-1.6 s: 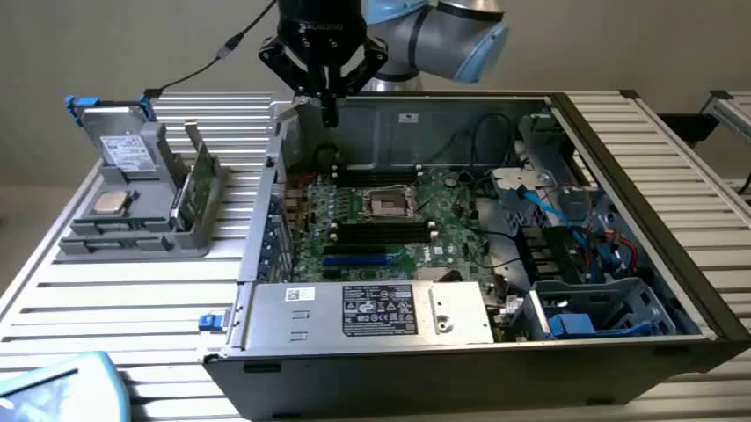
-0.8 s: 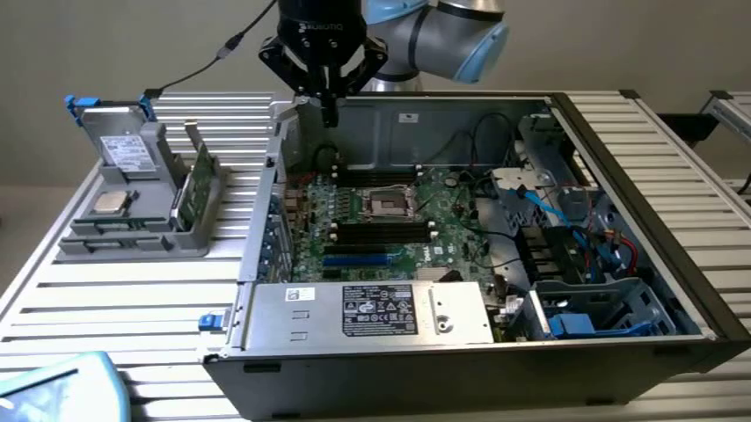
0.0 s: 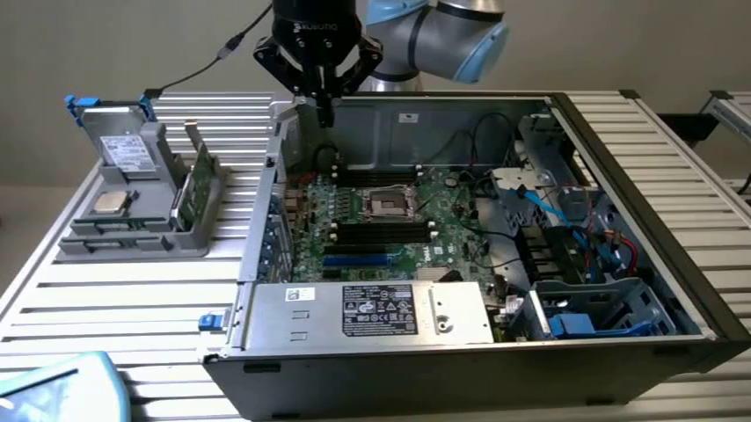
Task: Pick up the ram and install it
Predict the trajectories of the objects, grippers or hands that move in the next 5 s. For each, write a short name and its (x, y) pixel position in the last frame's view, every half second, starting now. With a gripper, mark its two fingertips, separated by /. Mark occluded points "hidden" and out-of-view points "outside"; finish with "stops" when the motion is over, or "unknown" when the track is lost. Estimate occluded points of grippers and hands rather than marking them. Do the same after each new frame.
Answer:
gripper: (327, 121)/(327, 121) (310, 121)/(309, 121) (290, 121)/(290, 121) (270, 122)/(270, 122) (250, 122)/(250, 122) (230, 122)/(229, 122) (209, 123)/(209, 123) (188, 123)/(188, 123) (167, 123)/(167, 123) (146, 124)/(146, 124) (124, 124)/(124, 124)

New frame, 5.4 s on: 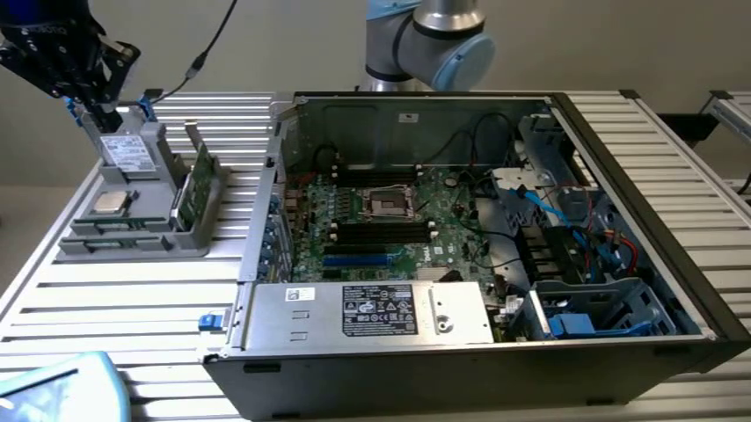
gripper: (108, 125)/(107, 125) (88, 126)/(87, 126) (75, 128)/(75, 128) (68, 131)/(67, 131) (64, 135)/(63, 135) (61, 139)/(61, 139) stops

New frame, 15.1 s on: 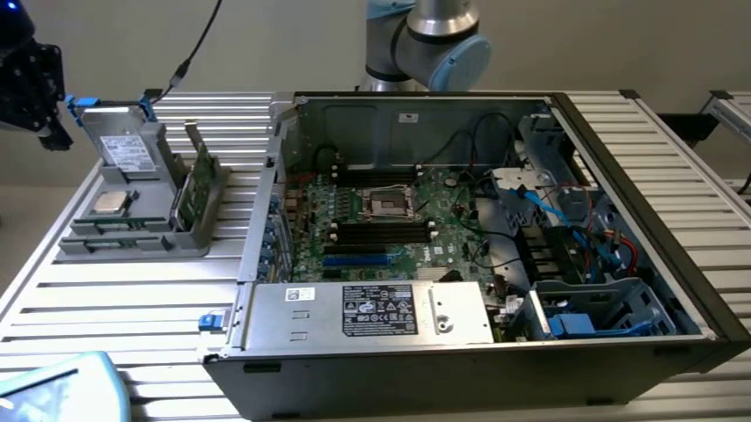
gripper: (59, 144)/(59, 144) (62, 143)/(62, 144) (65, 143)/(65, 143) (66, 143)/(65, 143) (66, 142)/(65, 144) (69, 137)/(62, 149) (72, 139)/(64, 155) (77, 145)/(68, 161) (80, 151)/(72, 167) (84, 157)/(76, 173) (88, 163)/(80, 178)

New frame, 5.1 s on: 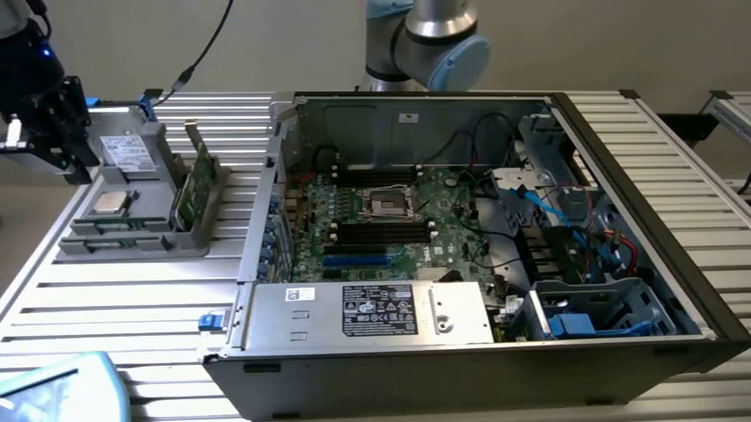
gripper: (88, 164)/(81, 179) (89, 169)/(82, 185) (90, 176)/(82, 191) (94, 181)/(87, 196) (101, 185)/(95, 201) (104, 190)/(98, 206) (108, 195)/(101, 211) (111, 200)/(104, 215) (114, 204)/(108, 220) (117, 209)/(111, 224) (119, 213)/(114, 228)

